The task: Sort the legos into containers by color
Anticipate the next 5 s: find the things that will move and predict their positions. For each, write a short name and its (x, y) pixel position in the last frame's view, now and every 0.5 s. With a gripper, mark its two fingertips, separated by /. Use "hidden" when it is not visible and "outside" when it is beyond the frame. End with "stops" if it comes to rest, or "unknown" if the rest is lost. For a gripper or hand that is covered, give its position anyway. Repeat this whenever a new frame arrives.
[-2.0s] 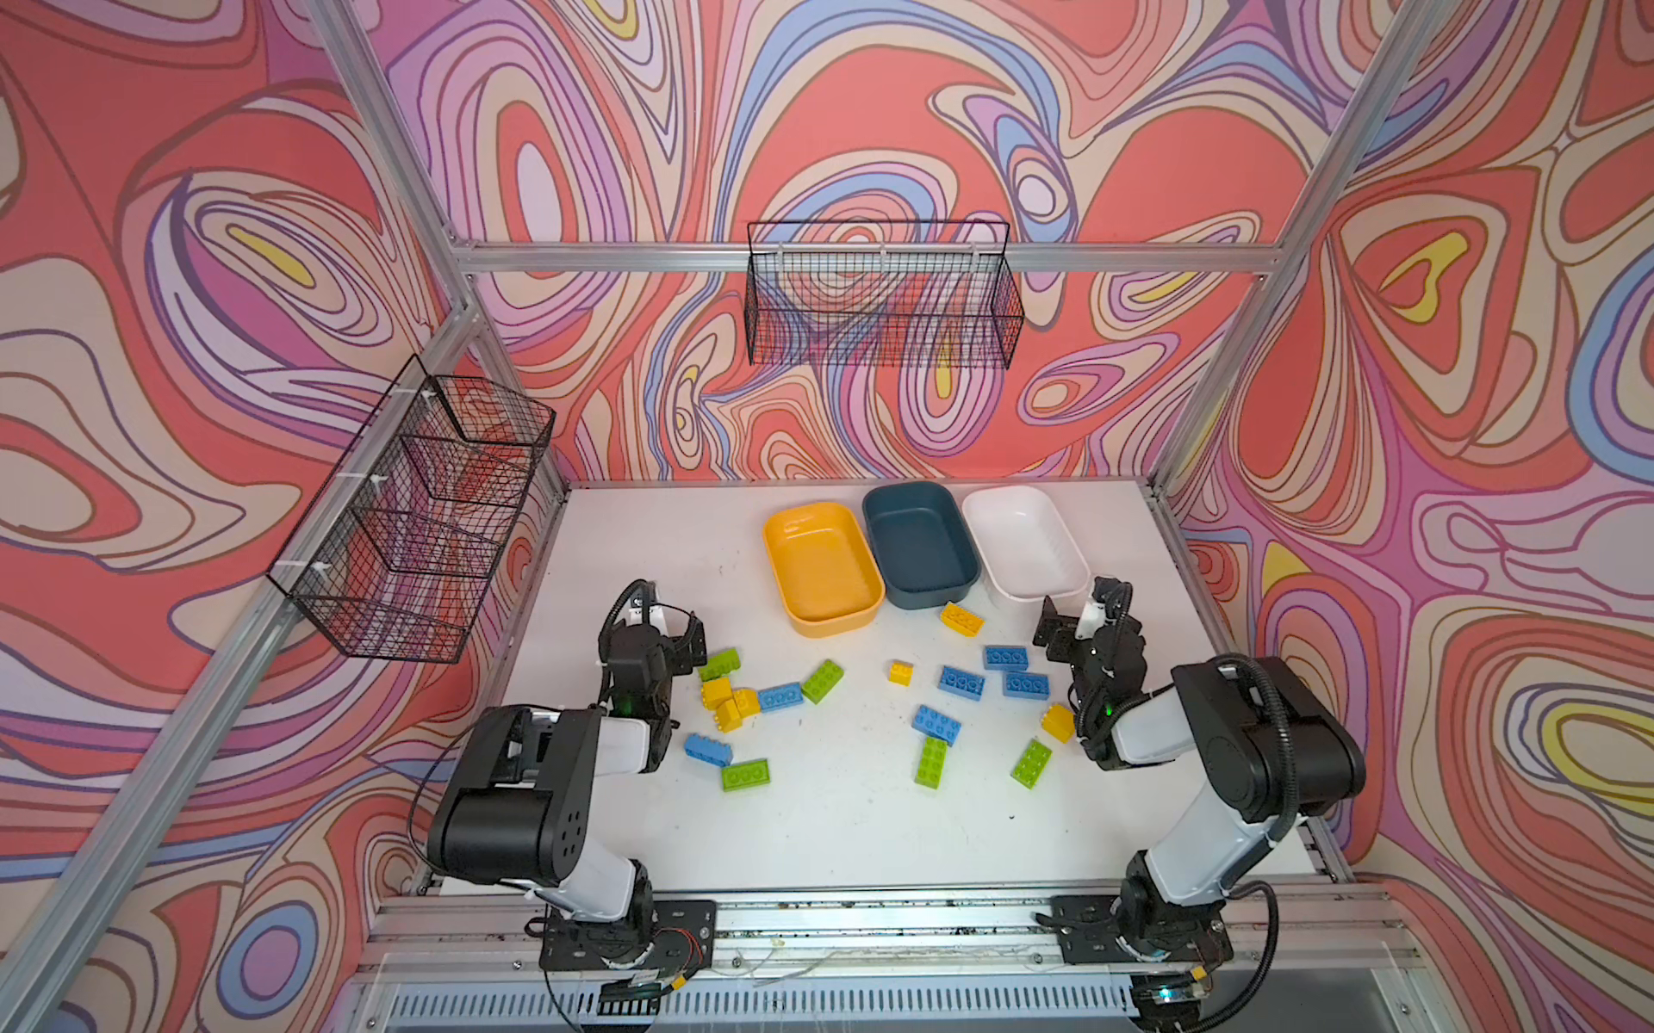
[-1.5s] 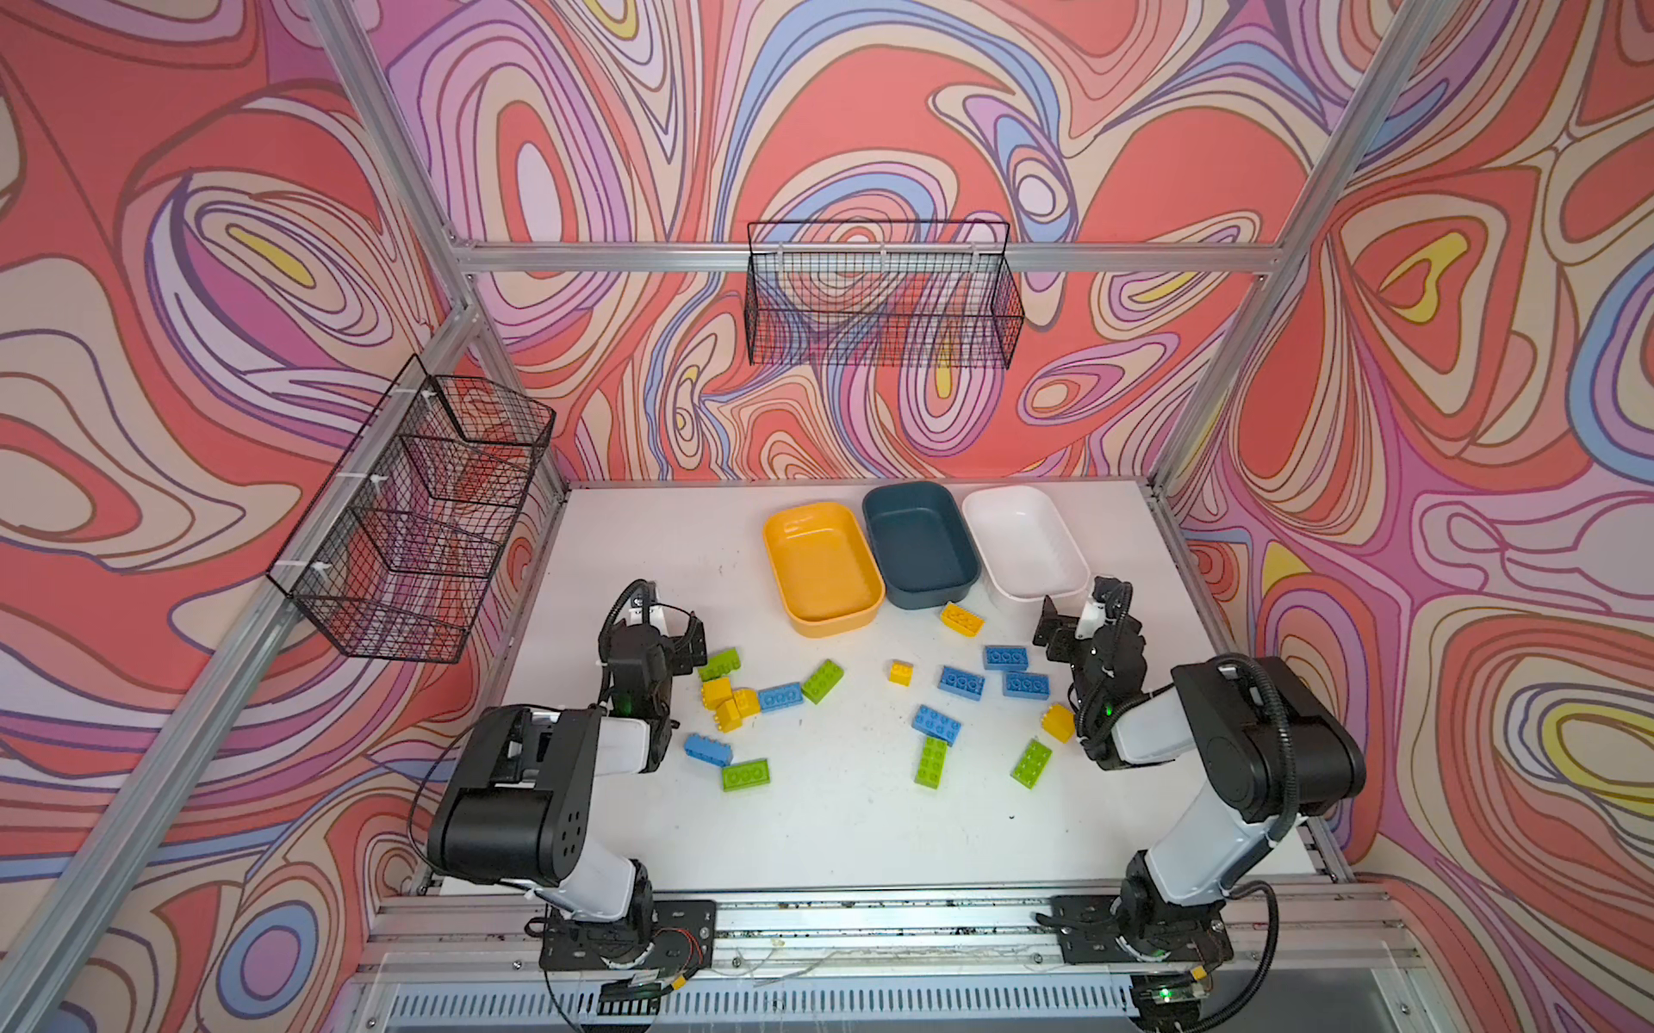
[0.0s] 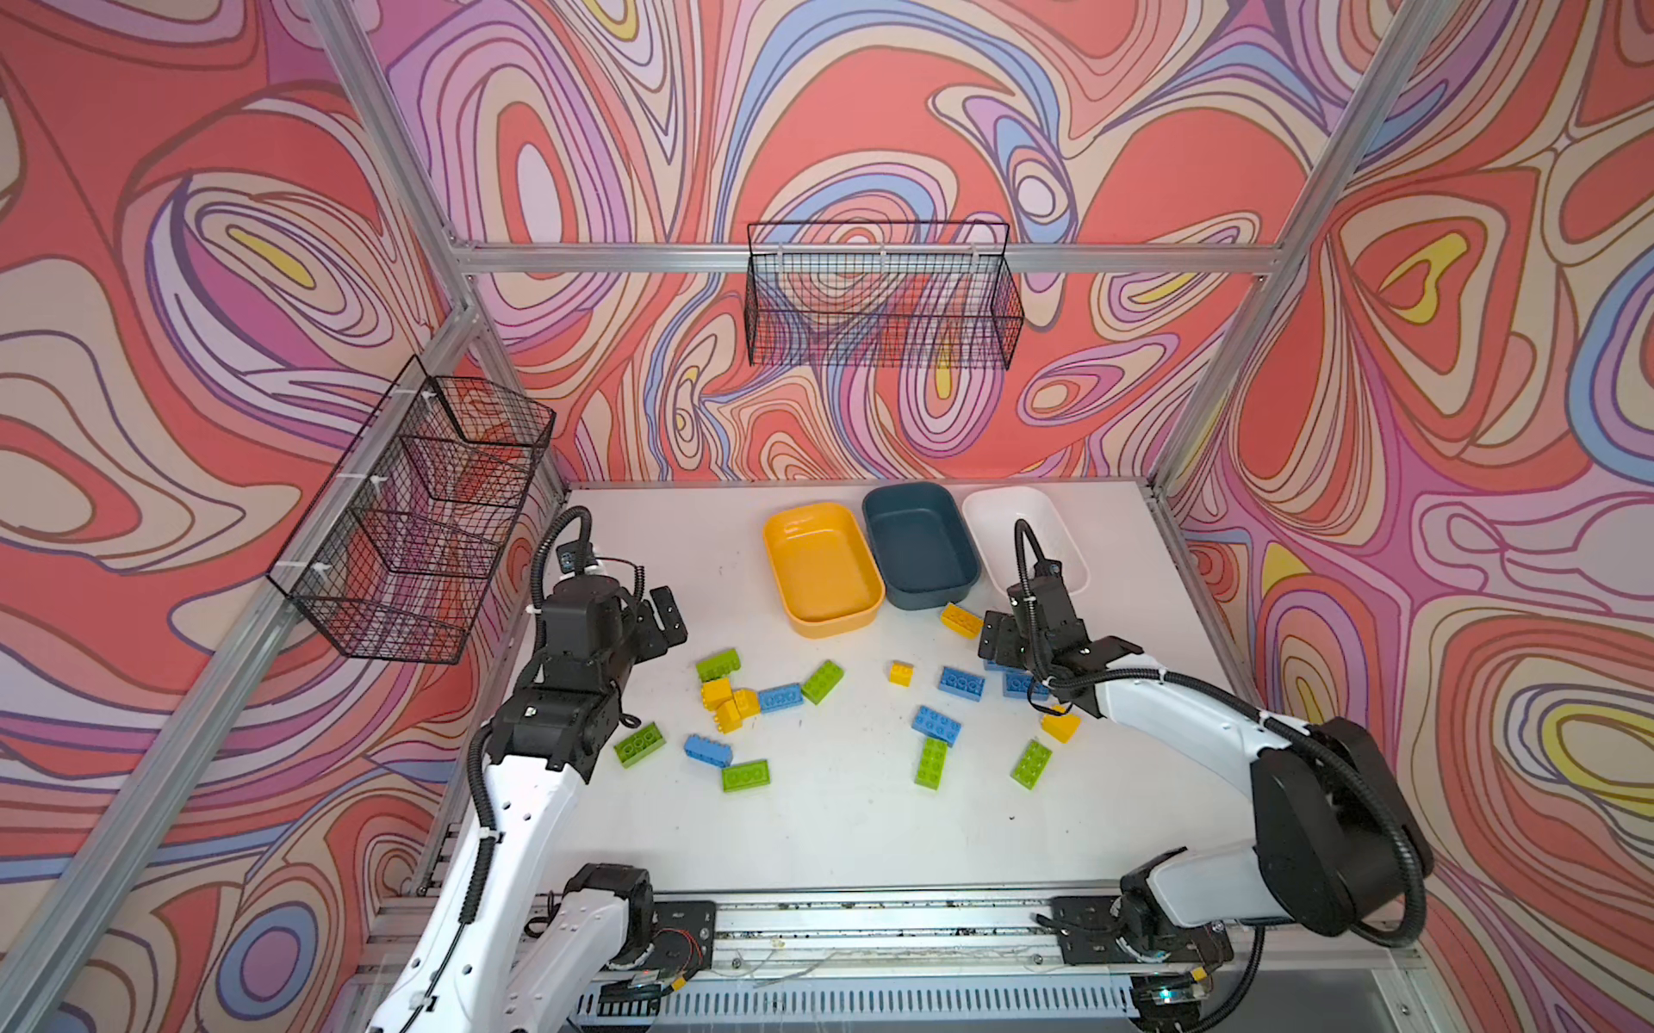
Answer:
blue lego brick: (1005, 656) hidden hidden hidden hidden hidden hidden (1013, 578) stops
left gripper: (628, 607)/(675, 604) (634, 611)/(680, 608) (639, 612)/(685, 609) (643, 612)/(690, 609) (653, 612)/(701, 610) (674, 614)/(719, 611) (711, 616)/(755, 614) (821, 629)/(864, 631) (929, 669)/(968, 678) (954, 696)/(992, 708) (953, 707)/(986, 719)
right gripper: (985, 643)/(1023, 648) (979, 660)/(1016, 665) (977, 647)/(1010, 652) (977, 616)/(1005, 619) (981, 583)/(1006, 586) (991, 557)/(1017, 562) (1004, 532)/(1031, 536) (1032, 519)/(1064, 515) (1079, 554)/(1116, 547) (1098, 572)/(1137, 566) (1095, 571)/(1137, 566)

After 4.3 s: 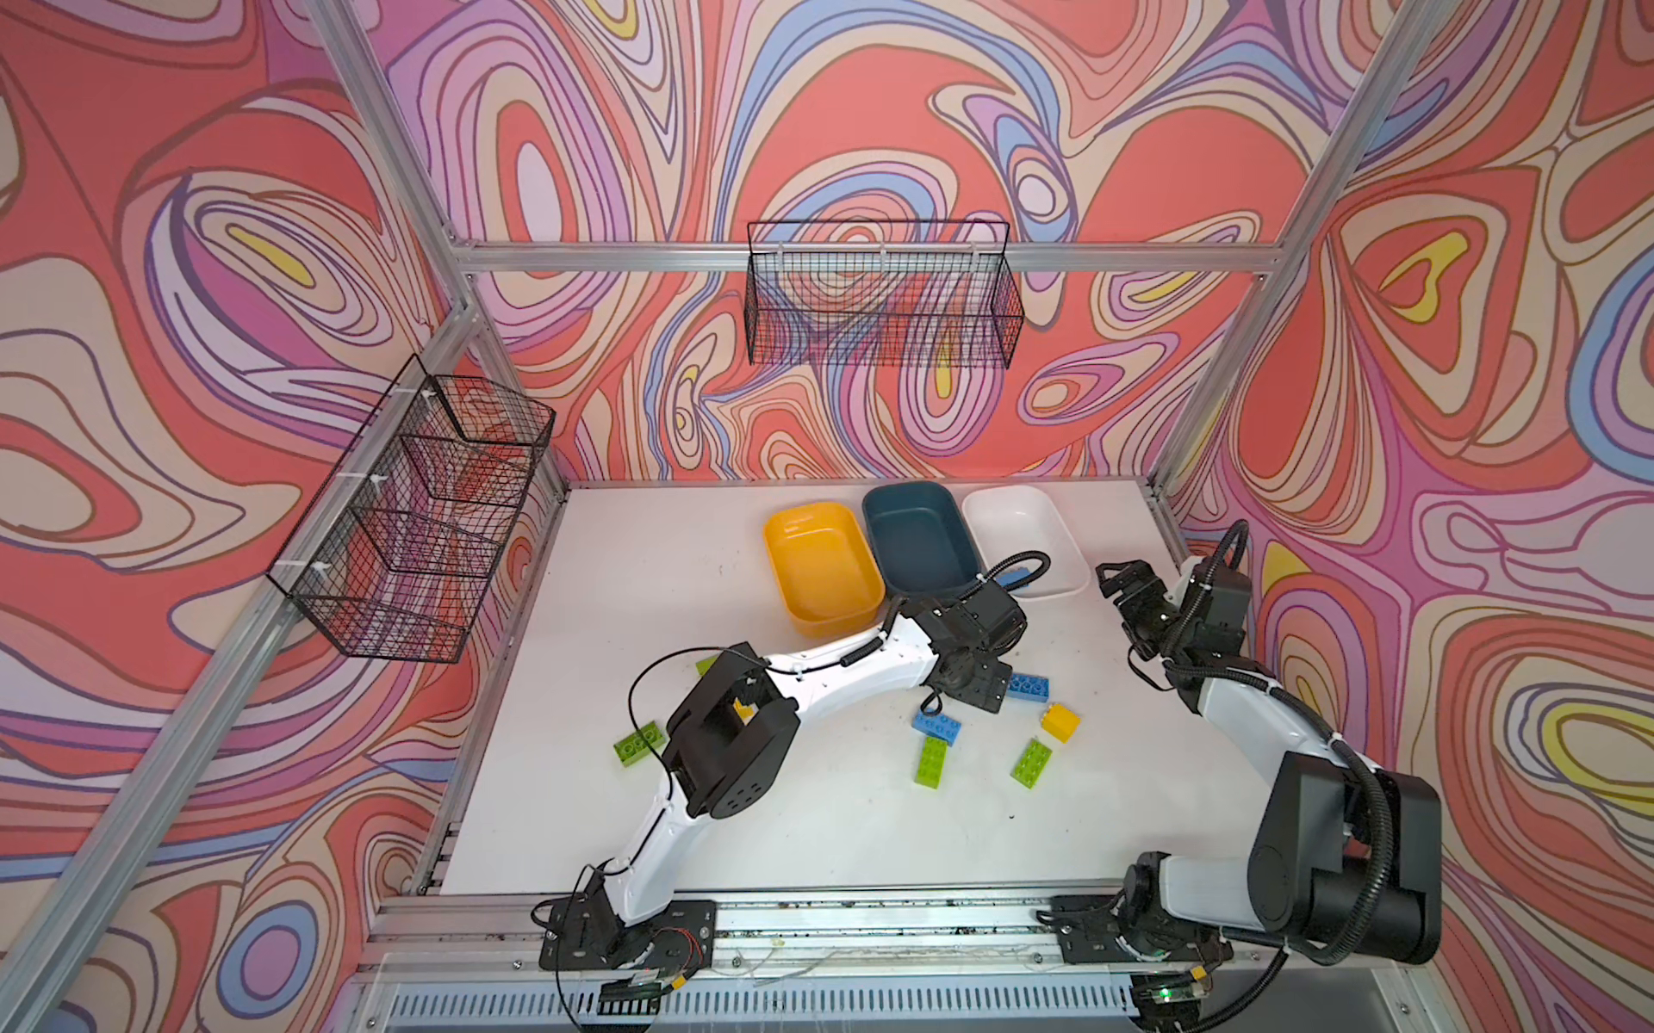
left gripper: (956, 690)/(995, 702) (951, 708)/(987, 721) (956, 704)/(984, 716) (960, 698)/(983, 708) (977, 640)/(1000, 649) (1001, 575)/(1024, 583) (1010, 578)/(1032, 586) (1003, 564)/(1037, 574) (967, 540)/(1007, 545) (832, 613)/(873, 618) (791, 663)/(833, 670)
right gripper: (1098, 573)/(1137, 566) (1096, 571)/(1137, 566) (1094, 571)/(1135, 566) (1092, 572)/(1133, 567) (1086, 586)/(1127, 581) (1072, 606)/(1114, 600) (1054, 618)/(1095, 610) (1048, 623)/(1089, 615) (1030, 629)/(1069, 619) (1015, 647)/(1053, 645) (998, 671)/(1037, 676)

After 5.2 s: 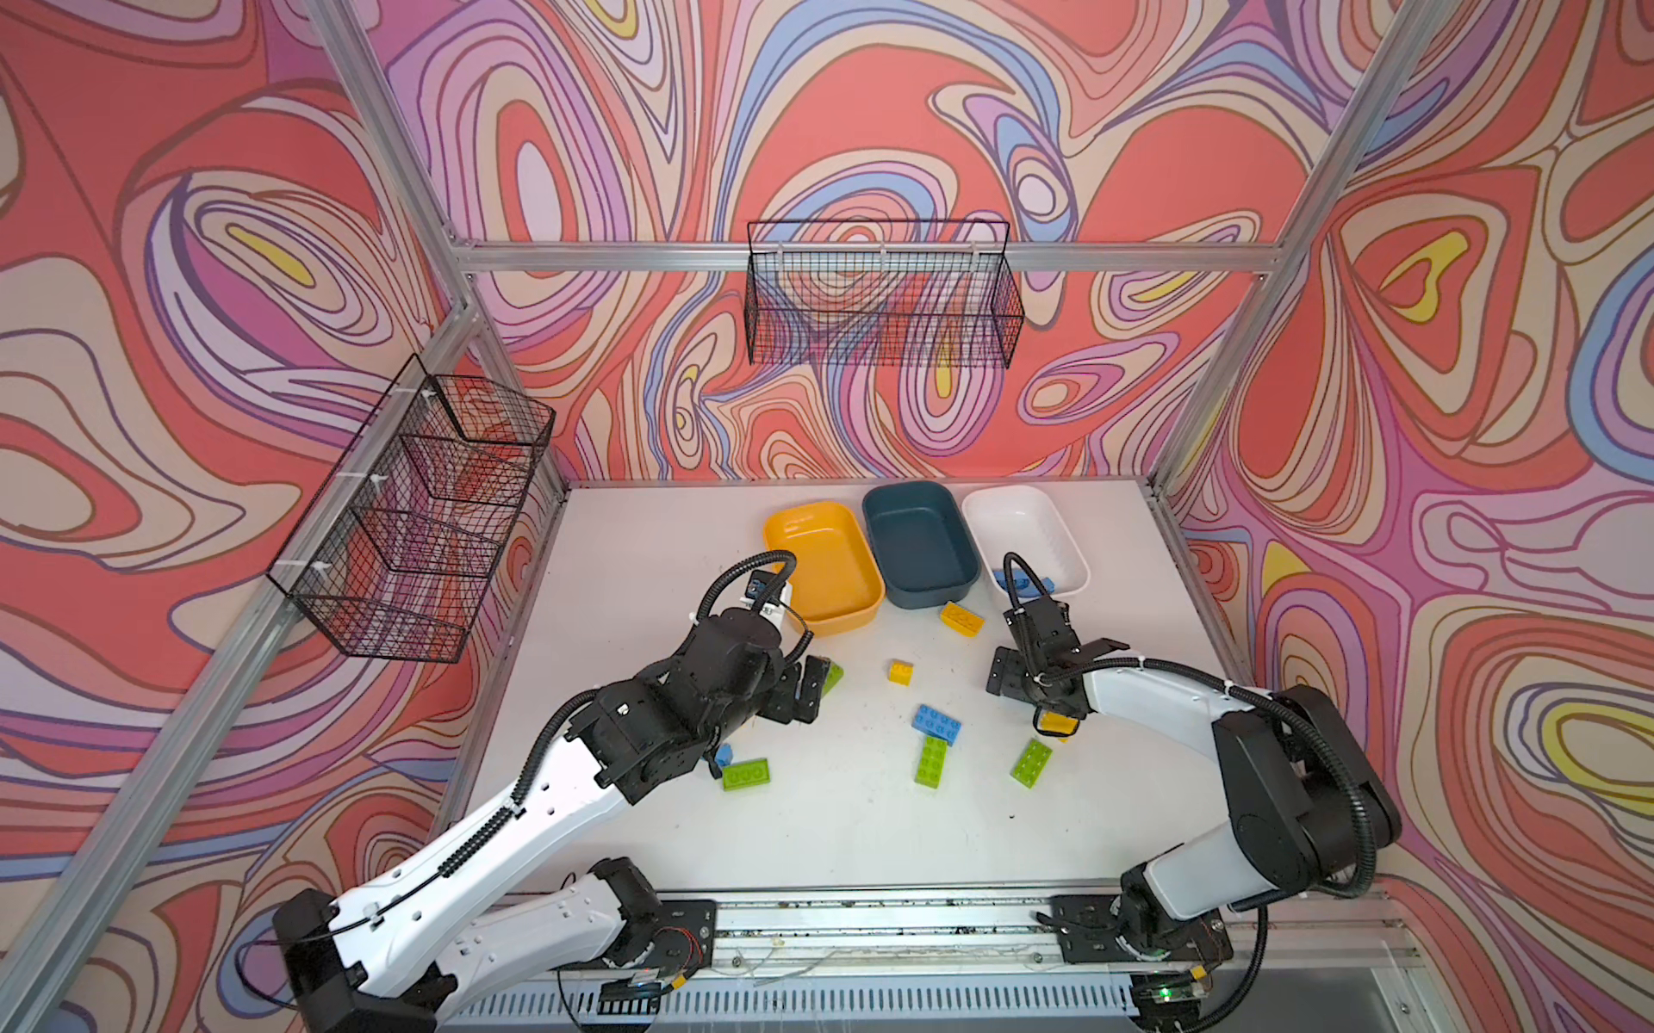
left gripper: (778, 679)/(819, 687) (778, 681)/(819, 687) (779, 687)/(819, 694) (779, 713)/(819, 721) (778, 735)/(819, 743) (778, 744)/(819, 752) (777, 732)/(821, 737) (774, 721)/(824, 721) (772, 711)/(827, 705) (775, 700)/(825, 693) (792, 691)/(822, 687)
right gripper: (992, 679)/(1031, 687) (994, 681)/(1025, 687) (989, 649)/(1015, 654) (986, 577)/(1012, 581) (992, 535)/(1018, 538) (1000, 527)/(1026, 529) (1001, 530)/(1034, 529) (1008, 540)/(1040, 534) stops

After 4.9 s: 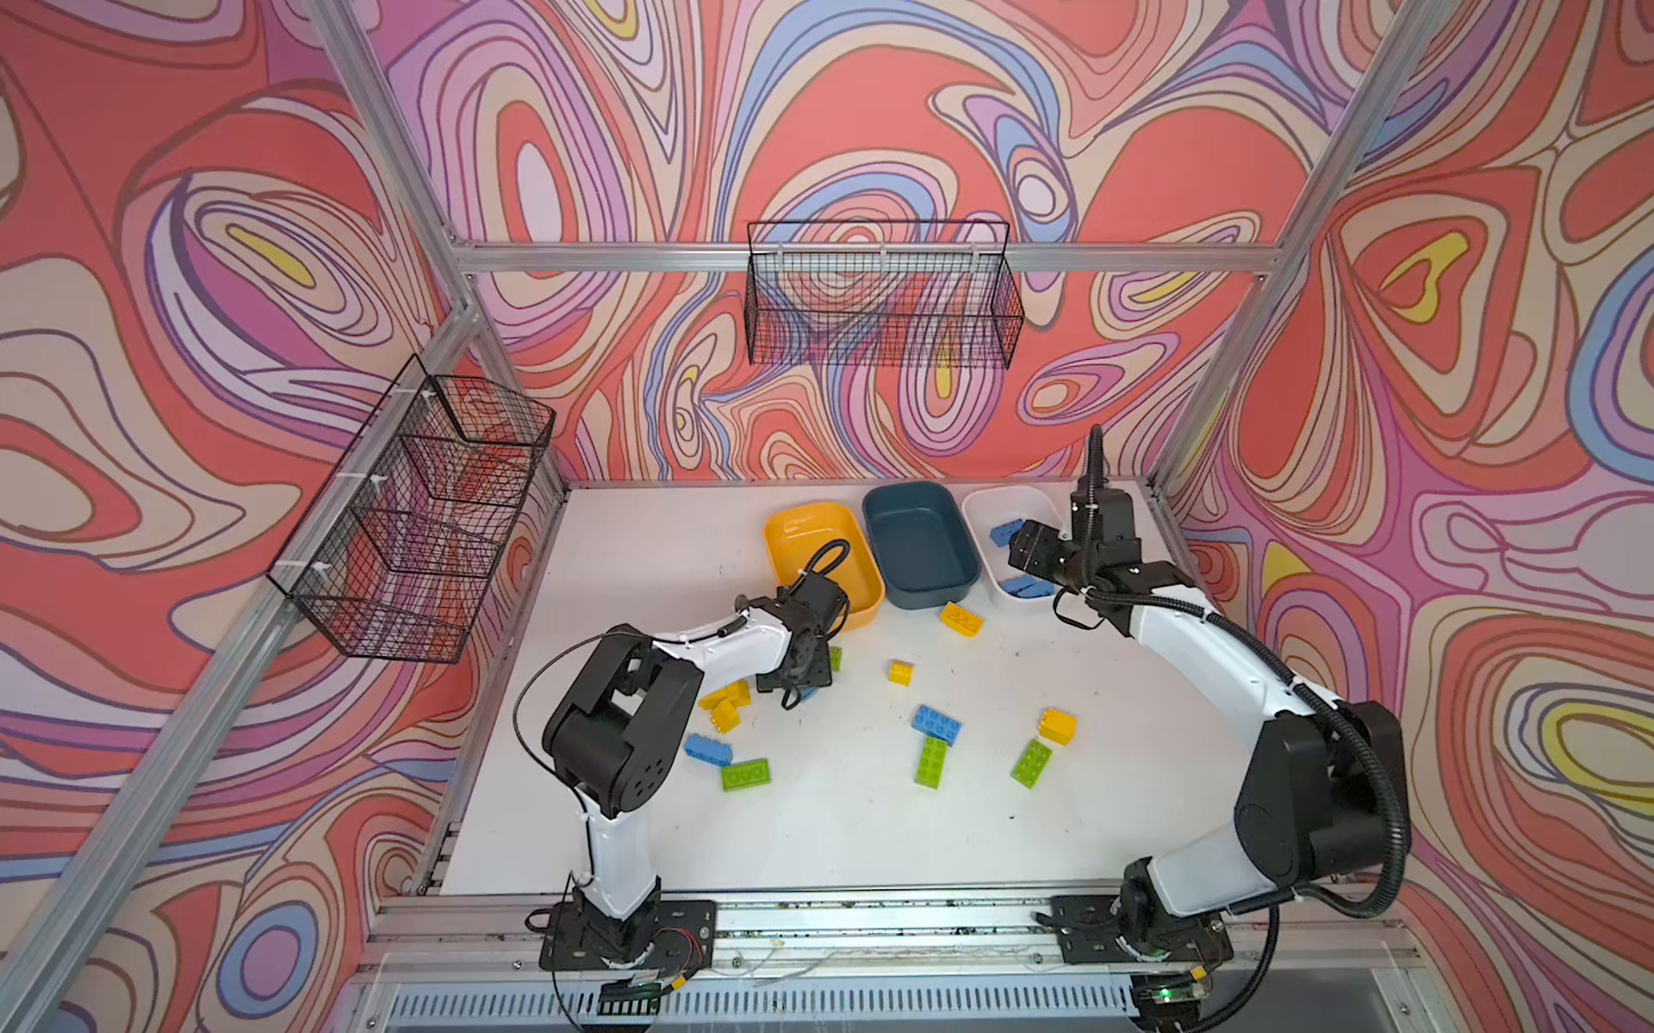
blue lego brick: (799, 692) (809, 699) hidden hidden hidden hidden hidden (1021, 573) stops
left gripper: (788, 690)/(819, 684) (806, 696)/(834, 695) (824, 690)/(852, 690) (844, 681)/(870, 681) (915, 610)/(940, 611) (1000, 566)/(1021, 571) (1020, 549)/(1043, 560) (1024, 539)/(1049, 554) (954, 531)/(985, 536) (833, 592)/(871, 588) (758, 664)/(797, 658)
right gripper: (1013, 547)/(1044, 537) (1011, 547)/(1042, 537) (1006, 558)/(1038, 546) (1001, 571)/(1035, 558) (1011, 593)/(1046, 582) (1018, 596)/(1056, 591) (1016, 598)/(1057, 593) (1017, 598)/(1058, 593) (1021, 595)/(1058, 587) (976, 644)/(1012, 633) (937, 694)/(973, 685)

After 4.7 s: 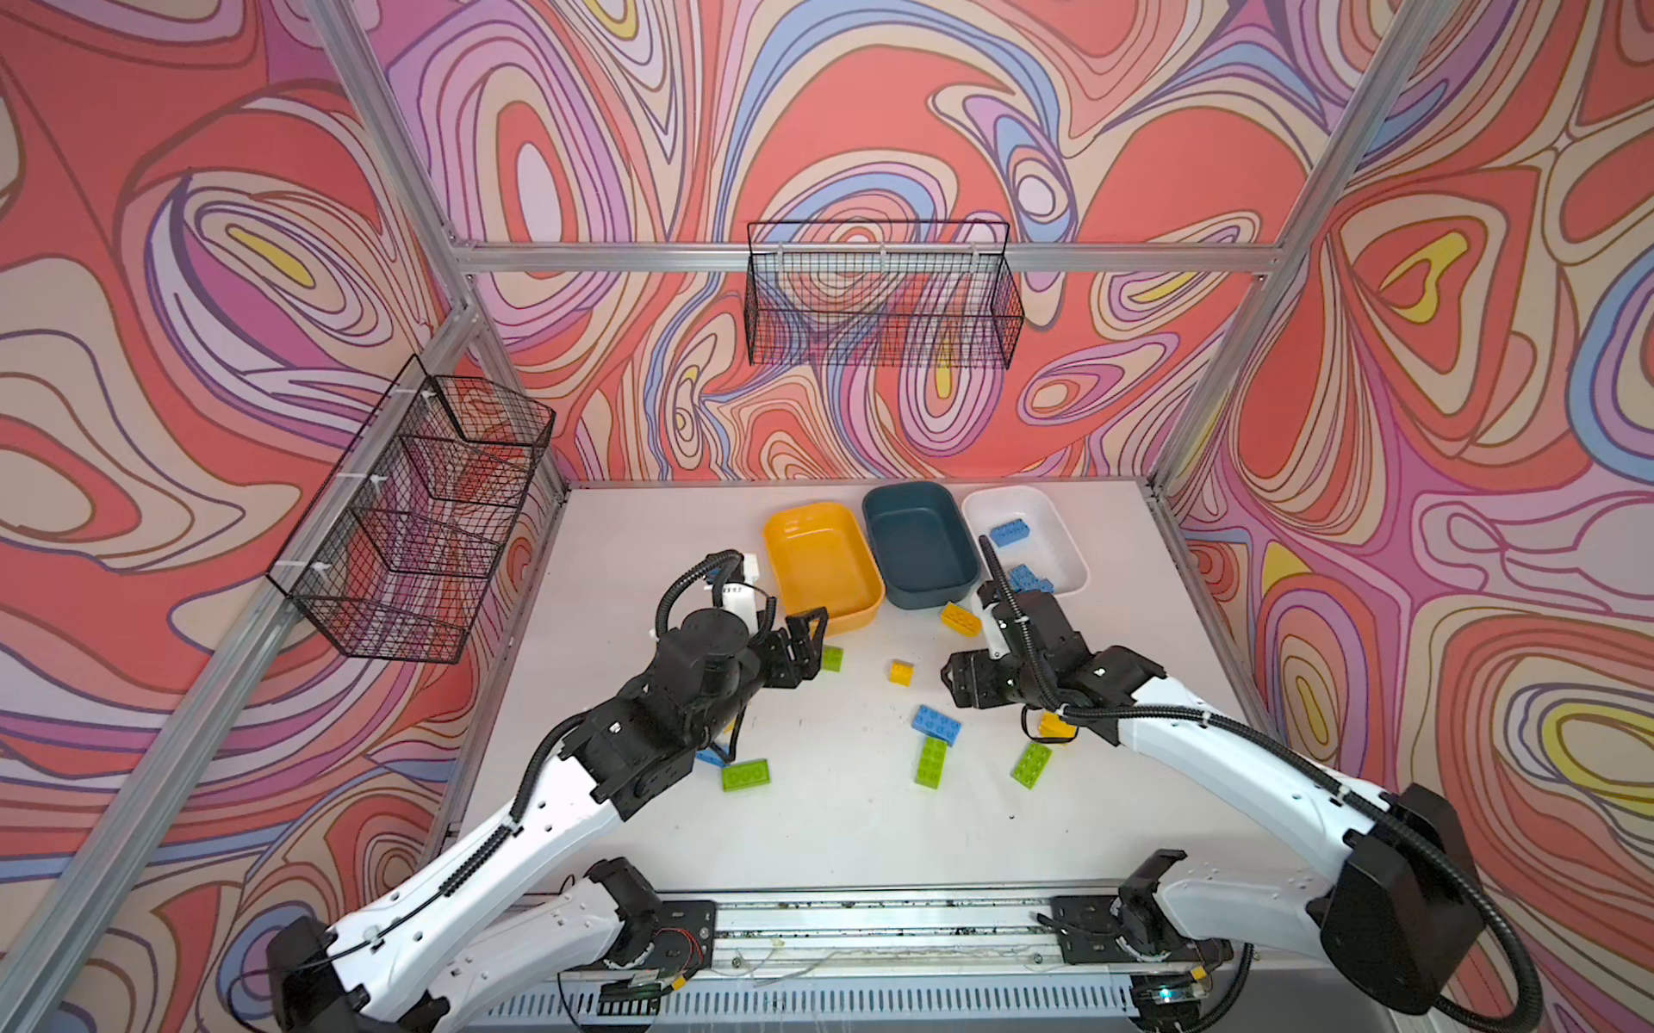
blue lego brick: (936, 723) hidden hidden hidden hidden hidden hidden (1026, 550) (1000, 547) stops
left gripper: (781, 635)/(819, 630) (743, 682)/(782, 677) (711, 723)/(750, 718) (713, 724)/(751, 719) (707, 726)/(746, 721) (674, 730)/(715, 721) (654, 721)/(693, 710) (650, 717)/(689, 707) (661, 731)/(701, 725) (691, 738)/(730, 740) (705, 750)/(742, 755)
right gripper: (946, 677)/(982, 666) (931, 706)/(967, 697) (919, 730)/(953, 723) (927, 723)/(950, 718) (930, 712)/(953, 707) (935, 655)/(958, 651) (995, 568)/(1017, 563) (1021, 534)/(1042, 526) (1011, 531)/(1037, 520) (1012, 528)/(1042, 515) (995, 558)/(1026, 544)

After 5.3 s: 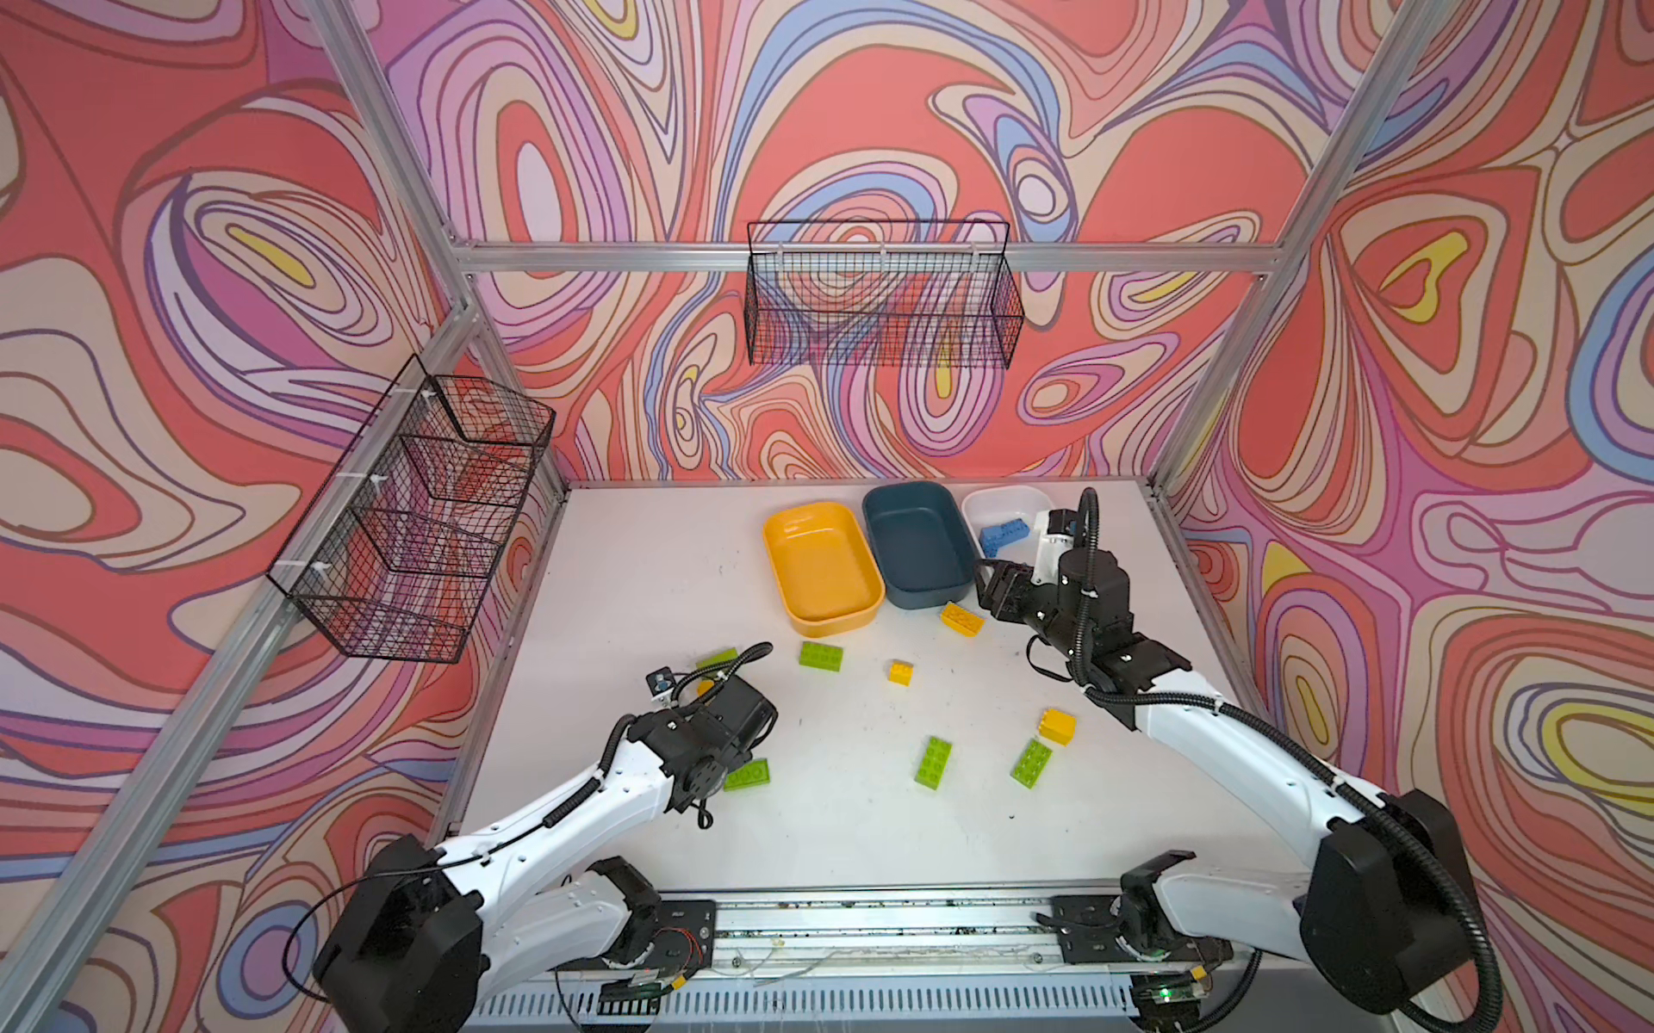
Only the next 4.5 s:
left gripper: (708, 759)/(744, 764) (710, 766)/(744, 764) (724, 756)/(747, 756) (731, 740)/(754, 740) (774, 673)/(799, 671) (867, 584)/(892, 579) (956, 533)/(976, 533) (996, 526)/(1012, 536) (998, 518)/(1017, 532) (1000, 510)/(1022, 528)
right gripper: (979, 584)/(1010, 568) (973, 590)/(1004, 577) (966, 594)/(997, 579) (962, 596)/(993, 583) (970, 626)/(975, 599) (989, 643)/(972, 597) (993, 644)/(971, 591) (985, 646)/(963, 594) (992, 646)/(967, 593) (999, 646)/(971, 592)

